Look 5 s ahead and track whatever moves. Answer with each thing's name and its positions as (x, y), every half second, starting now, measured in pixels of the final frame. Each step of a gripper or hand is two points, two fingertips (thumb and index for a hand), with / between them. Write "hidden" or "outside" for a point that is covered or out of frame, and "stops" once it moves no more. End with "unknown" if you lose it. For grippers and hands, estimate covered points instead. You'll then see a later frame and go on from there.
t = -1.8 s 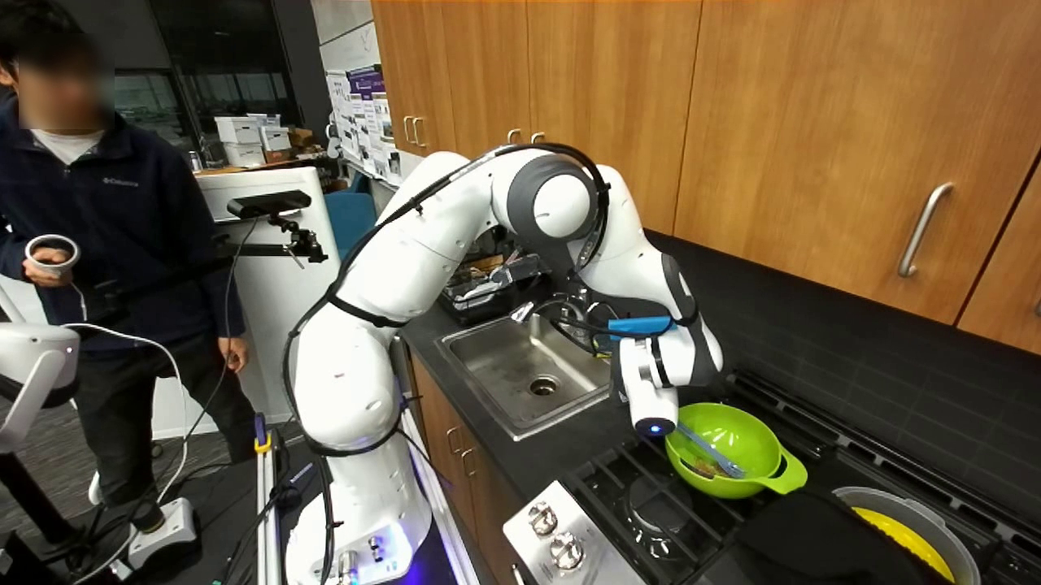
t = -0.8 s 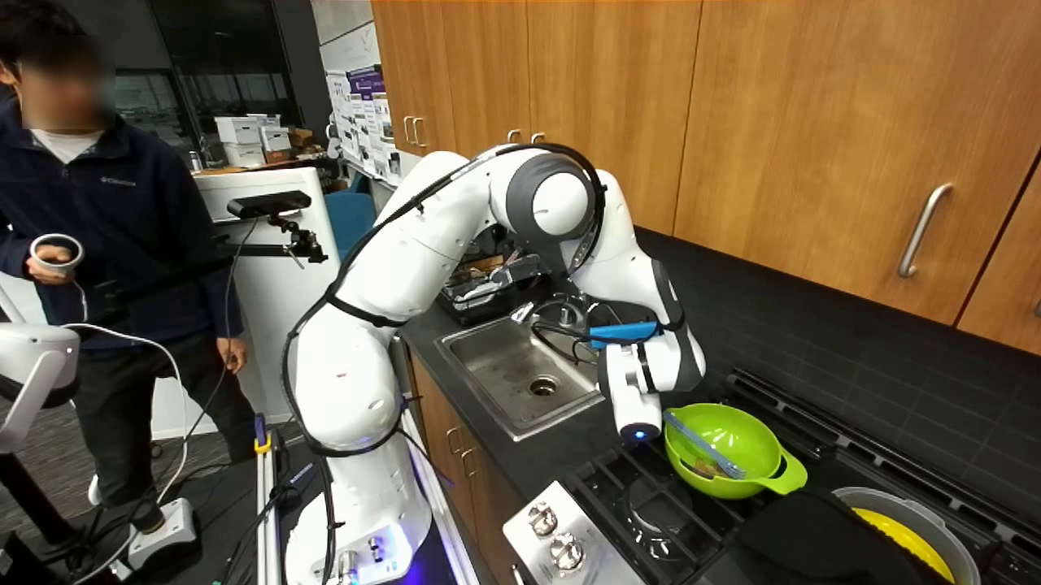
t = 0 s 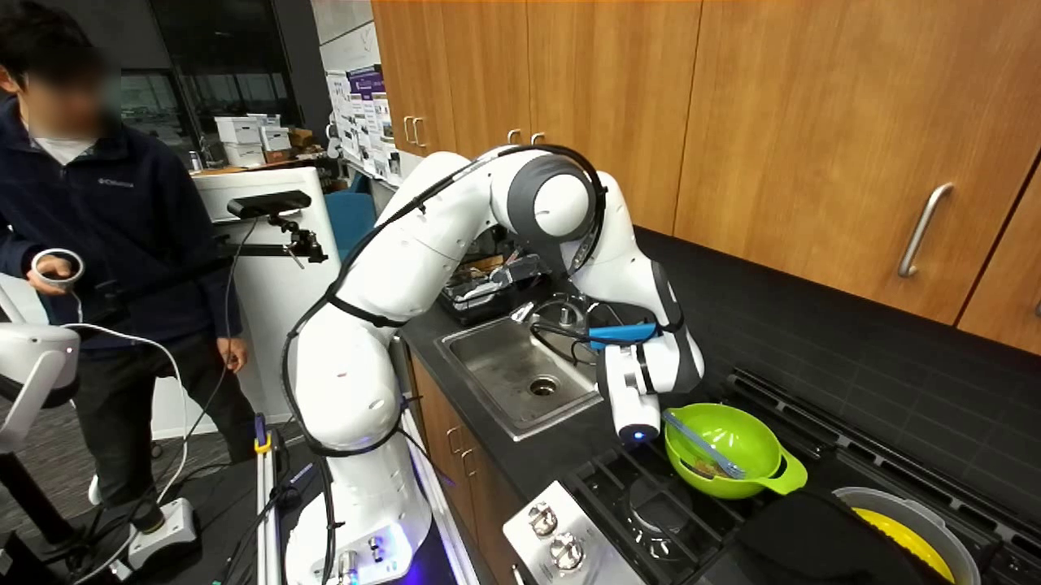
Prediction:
white ring-shaped VR controller: (57, 273) (56, 276) (54, 280) (54, 282) (56, 283) (60, 282) (58, 280) (54, 271) (49, 263) (43, 256) (33, 251)
hand on the left: (67, 270)/(65, 289) (65, 273)/(62, 293) (63, 277)/(60, 297) (63, 279)/(60, 300) (65, 280)/(63, 301) (70, 279)/(67, 300) (68, 277)/(66, 298) (63, 269)/(63, 289) (59, 261)/(60, 281) (52, 254)/(54, 274) (42, 249)/(44, 270)
gripper: (607, 322)/(642, 319) (609, 325)/(644, 323) (611, 328)/(646, 327) (609, 332)/(644, 331) (610, 333)/(645, 333) (609, 334)/(644, 334) (609, 335)/(639, 335) (612, 334)/(636, 334) (612, 335)/(636, 334) (605, 338)/(630, 337) (601, 340)/(626, 338)

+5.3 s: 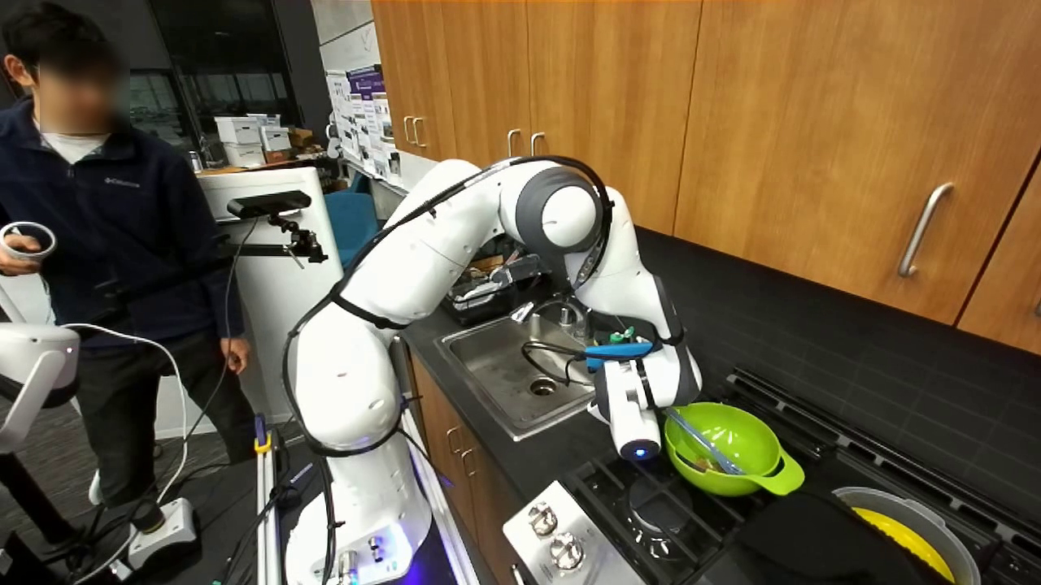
white ring-shaped VR controller: (26, 247) (27, 246) (34, 250) (47, 263) (59, 275) (52, 278) (51, 273) (50, 267) (27, 240) (23, 240) (17, 233)
hand on the left: (36, 245)/(37, 267) (38, 244)/(38, 266) (45, 248)/(43, 269) (57, 261)/(55, 281) (70, 274)/(66, 293) (62, 276)/(59, 296) (62, 272)/(59, 291) (62, 267)/(59, 286) (40, 237)/(44, 260) (36, 237)/(41, 259) (30, 231)/(34, 253)

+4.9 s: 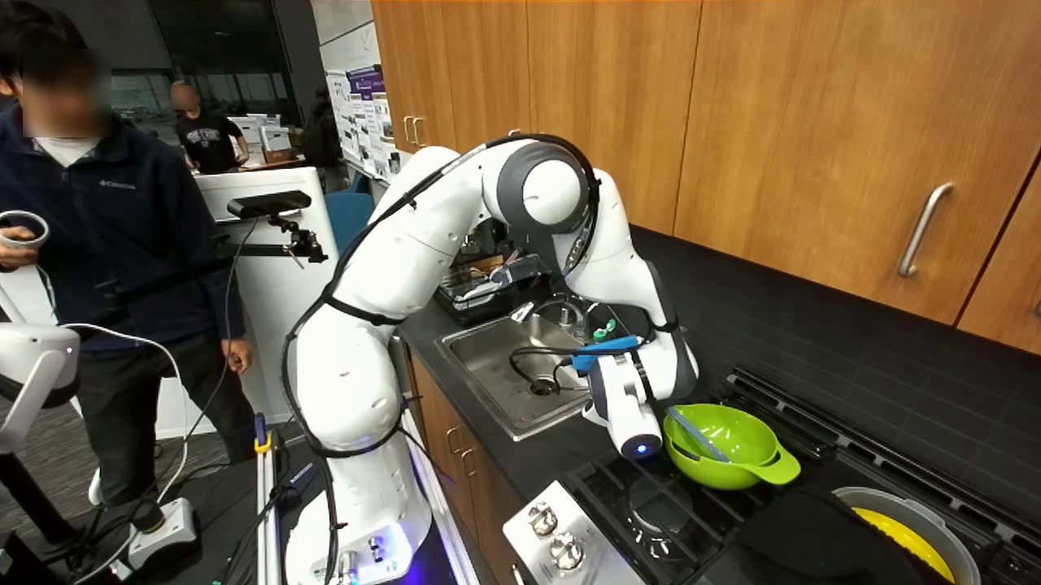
clear bottle with green cap: (618, 369) (619, 368) (626, 361) hidden hidden hidden hidden (634, 353) hidden hidden hidden
white ring-shaped VR controller: (18, 236) (11, 216) (11, 218) (5, 213) (0, 208) (0, 211) (0, 214) (0, 218) (0, 221) hidden hidden
hand on the left: (31, 234)/(36, 255) (23, 211)/(23, 237) (21, 215)/(23, 239) outside outside outside outside outside outside outside outside
gripper: (586, 345)/(609, 339) (586, 349)/(610, 343) (586, 348)/(611, 340) (583, 343)/(608, 335) (588, 344)/(614, 335) (596, 340)/(623, 330) (601, 337)/(629, 328) (610, 333)/(640, 325) (618, 324)/(648, 316) (633, 325)/(666, 319) (645, 323)/(679, 318)

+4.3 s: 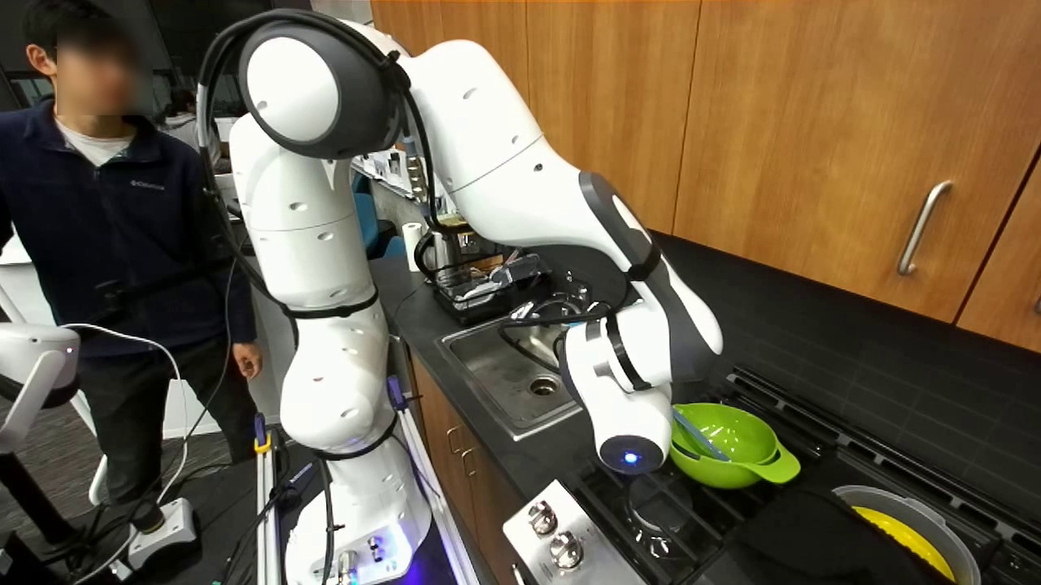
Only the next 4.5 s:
blue-handled utensil: (698, 435) (698, 435) (698, 435) hidden (524, 395) (506, 378) (499, 372) stops
clear bottle with green cap: hidden hidden hidden hidden (753, 422) (736, 414) stops
hand on the right: (237, 364)/(247, 379) (237, 364)/(247, 379) (237, 364)/(247, 379) (239, 363)/(248, 378) (238, 362)/(248, 377) (236, 356)/(246, 369) (233, 355)/(242, 369) (201, 375)/(211, 386) (152, 406)/(163, 412) (125, 422)/(138, 426)
gripper: (627, 323)/(659, 316) (643, 325)/(676, 319) (649, 320)/(683, 314) (661, 313)/(696, 307) (674, 303)/(710, 297) (675, 301)/(711, 294) (660, 295)/(691, 287) (640, 304)/(687, 292) stops

